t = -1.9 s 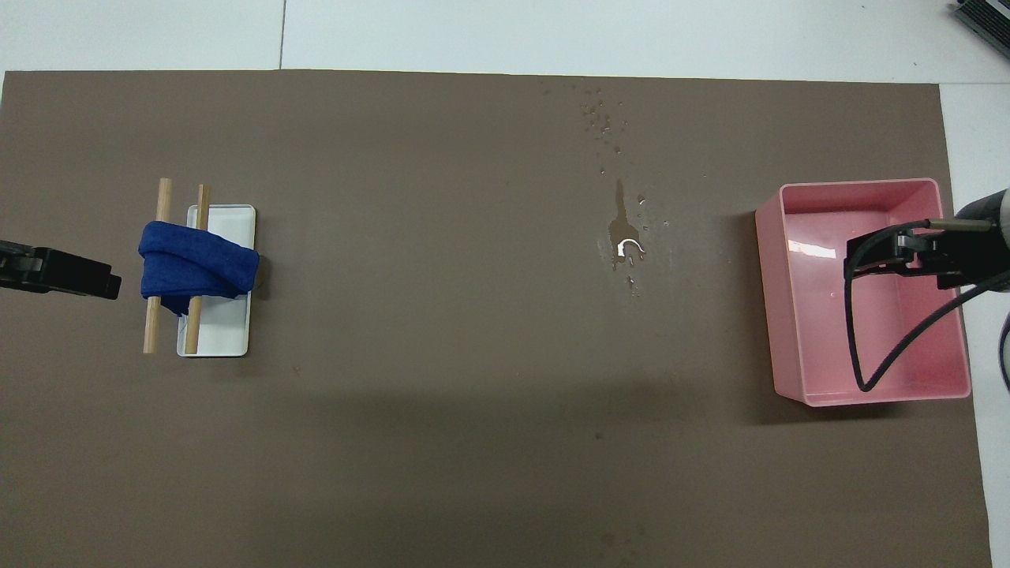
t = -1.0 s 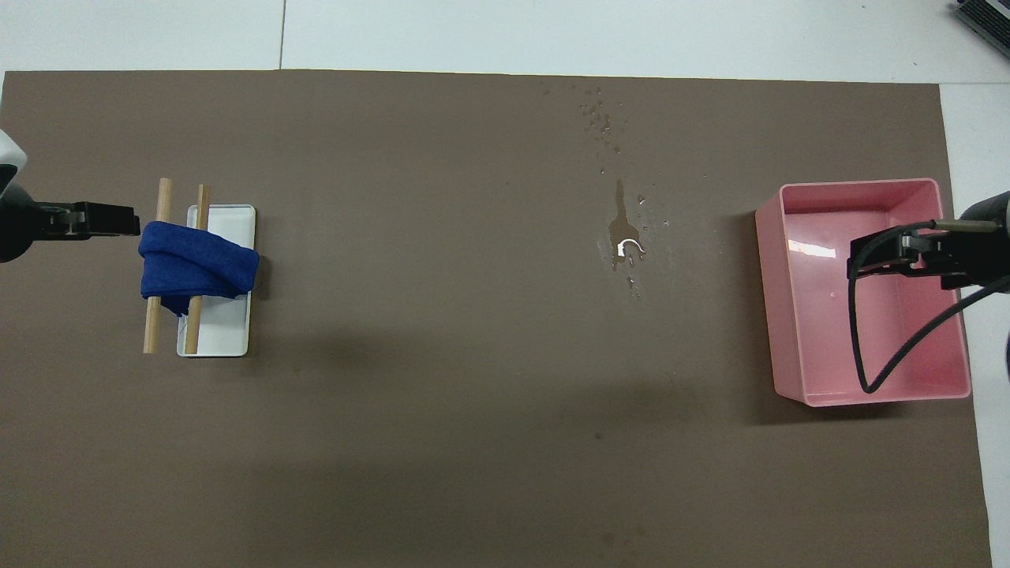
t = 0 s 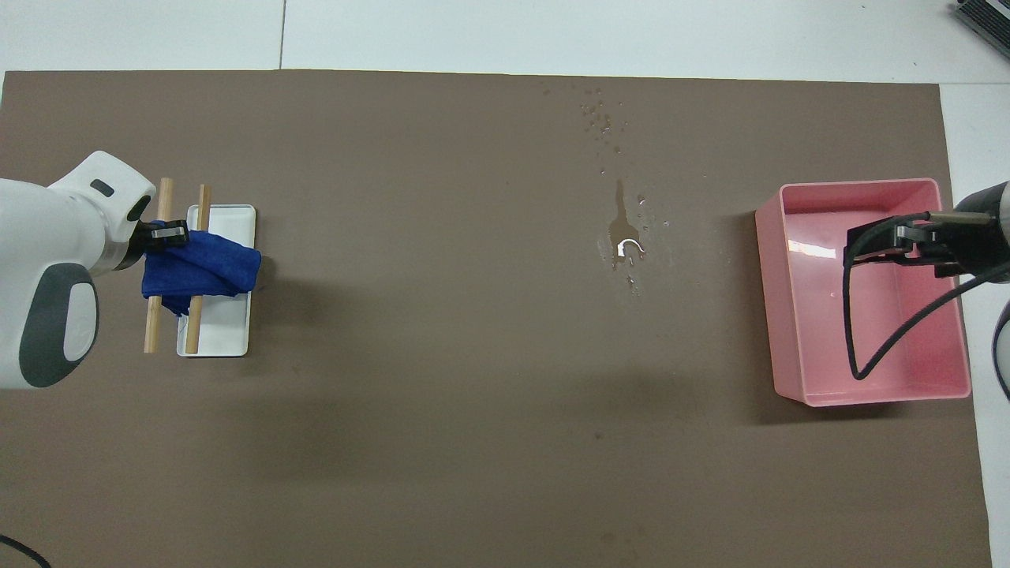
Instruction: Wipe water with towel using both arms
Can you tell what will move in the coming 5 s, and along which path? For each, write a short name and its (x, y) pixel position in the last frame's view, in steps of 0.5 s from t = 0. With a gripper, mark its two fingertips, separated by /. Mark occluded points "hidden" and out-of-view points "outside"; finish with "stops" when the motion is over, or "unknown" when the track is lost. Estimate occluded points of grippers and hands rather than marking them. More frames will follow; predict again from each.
blue towel: (199, 267) (197, 265) (218, 255) (353, 237) (465, 211) (528, 195) (614, 216) (623, 224) (620, 222) (619, 220) (638, 187)
robot's left gripper: (177, 235)/(139, 241) (156, 234)/(144, 236) (151, 216)/(141, 221) (300, 205)/(298, 217) (435, 181)/(440, 193) (543, 198)/(551, 209) (579, 208)/(587, 219) (590, 214)/(598, 225) (589, 211)/(597, 222) (589, 210)/(597, 221) (533, 160)/(570, 221)
robot's right gripper: (935, 268)/(849, 258) (936, 268)/(849, 259) (938, 270)/(851, 260) (908, 276)/(827, 257) (833, 290)/(764, 243) (714, 274)/(680, 194) (645, 266)/(622, 184) (630, 248)/(611, 171) (620, 231)/(611, 193) (620, 222)/(614, 199) (652, 183)/(646, 165)

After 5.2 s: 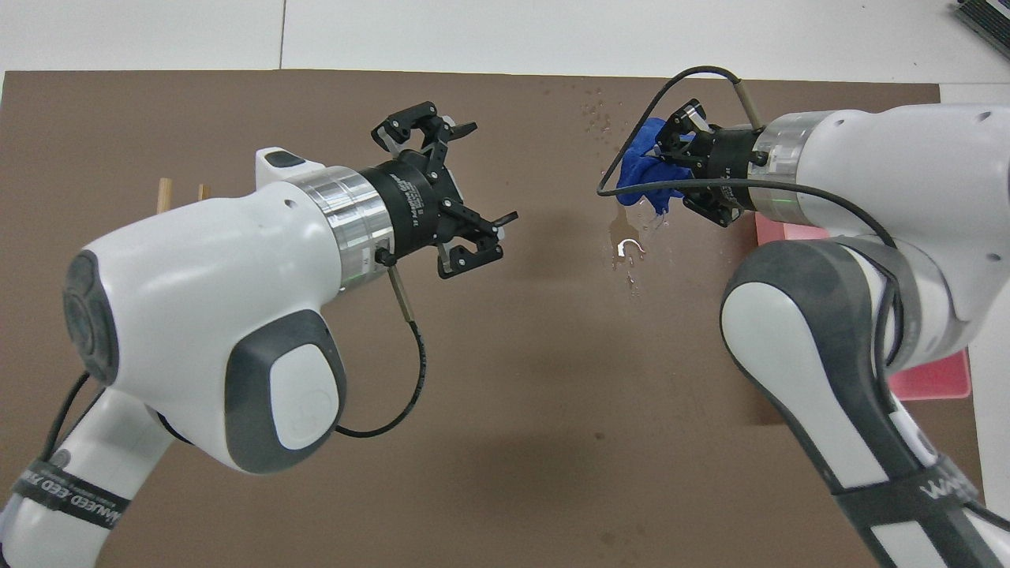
blue towel: (652, 164) (633, 152) (620, 166) (616, 179) (623, 238) (636, 294) (669, 307) (773, 292) (853, 289) (859, 300) (844, 311)
robot's left gripper: (465, 127)/(505, 208) (359, 125)/(340, 202) (219, 163)/(154, 193) (138, 246)/(51, 244) (95, 294)/outside (90, 279)/outside (99, 285)/(6, 280) (99, 285)/(6, 281) (99, 285)/(6, 281) (100, 286)/(7, 281) (114, 286)/(21, 280)
robot's right gripper: (657, 173)/(649, 157) (637, 159)/(628, 147) (618, 178)/(610, 168) (610, 215)/(602, 205) (621, 265)/(612, 255) (641, 326)/(632, 316) (665, 332)/(655, 322) (778, 294)/(766, 282) (899, 319)/(887, 310) (872, 315)/(861, 307) (856, 333)/(842, 323)

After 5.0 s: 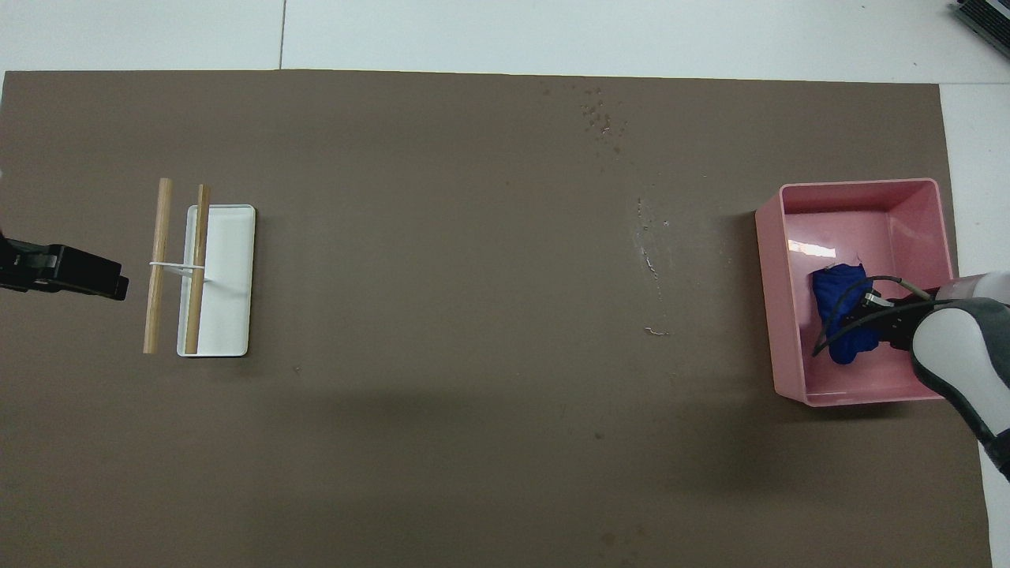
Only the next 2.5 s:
robot's right gripper: (856, 333)/(842, 323) (883, 342)/(836, 312) (931, 319)/(866, 297) (915, 281)/(836, 271) (935, 263)/(850, 254) (942, 274)/(854, 265)

